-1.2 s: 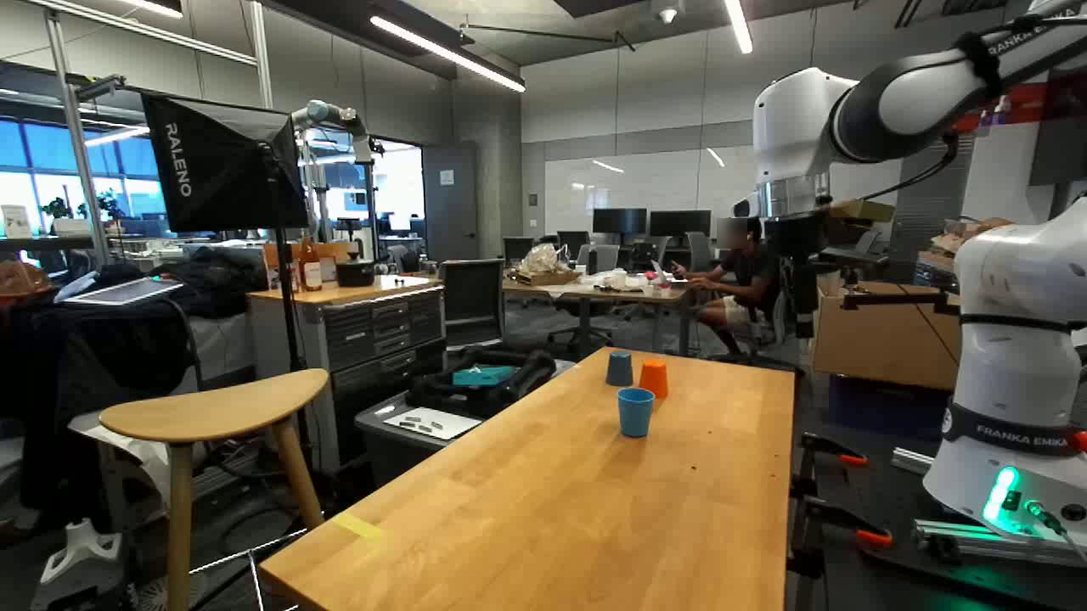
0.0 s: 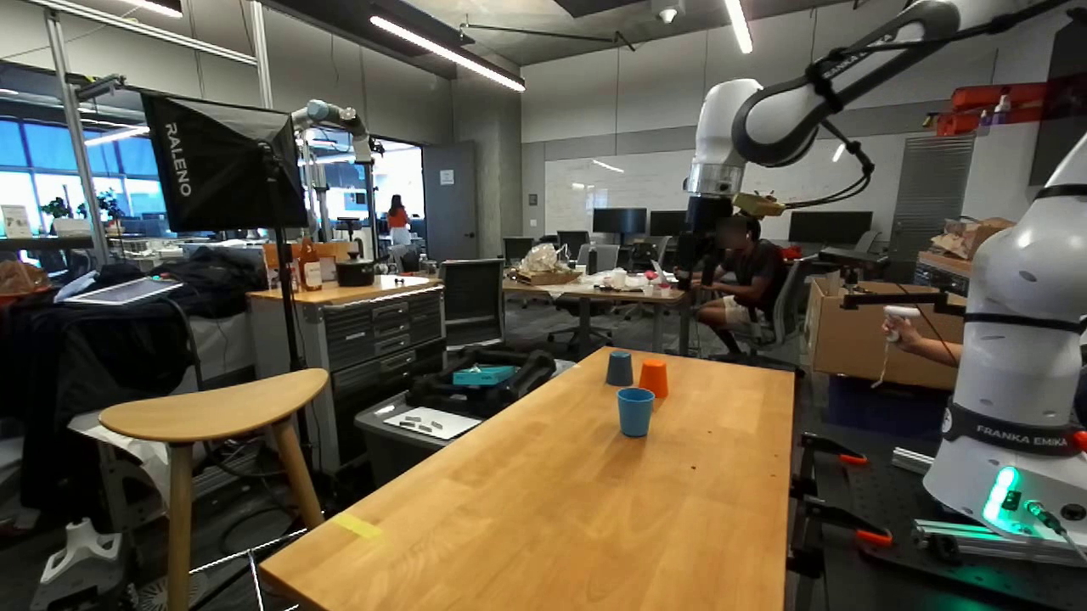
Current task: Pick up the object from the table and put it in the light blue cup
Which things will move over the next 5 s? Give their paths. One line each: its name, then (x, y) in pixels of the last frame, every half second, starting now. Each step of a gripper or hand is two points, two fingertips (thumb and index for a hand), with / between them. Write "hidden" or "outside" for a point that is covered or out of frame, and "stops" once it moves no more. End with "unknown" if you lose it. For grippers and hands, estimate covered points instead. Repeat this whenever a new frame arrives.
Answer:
human hand: (899, 317)/(883, 324) (943, 278)/(926, 282) (900, 318)/(883, 327) (888, 338)/(872, 347) (885, 347)/(870, 353) (890, 352)/(874, 358) (897, 339)/(882, 346) (911, 306)/(894, 312) (913, 307)/(896, 314) (908, 312)/(891, 320) (901, 317)/(883, 327)
gripper: (706, 285)/(686, 291) (699, 292)/(674, 297) (698, 339)/(666, 348) (679, 368)/(645, 374) (659, 388)/(624, 393) (660, 397)/(626, 403) (651, 405)/(636, 407) (646, 396)/(634, 398) (636, 356)/(624, 357) (640, 368)/(628, 369) (649, 389)/(637, 391)

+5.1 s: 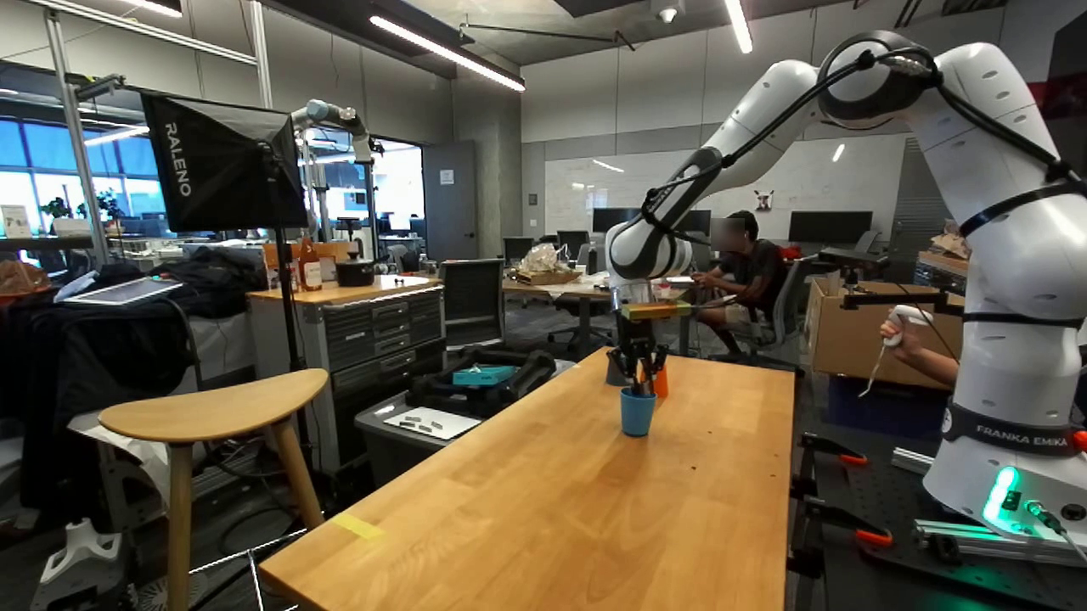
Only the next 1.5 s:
human hand: (899, 319)/(881, 329) (918, 291)/(901, 300) (938, 262)/(921, 271) (956, 236)/(939, 244)
gripper: (650, 393)/(638, 395) (649, 395)/(633, 398) (637, 385)/(632, 386) (650, 340)/(645, 341)

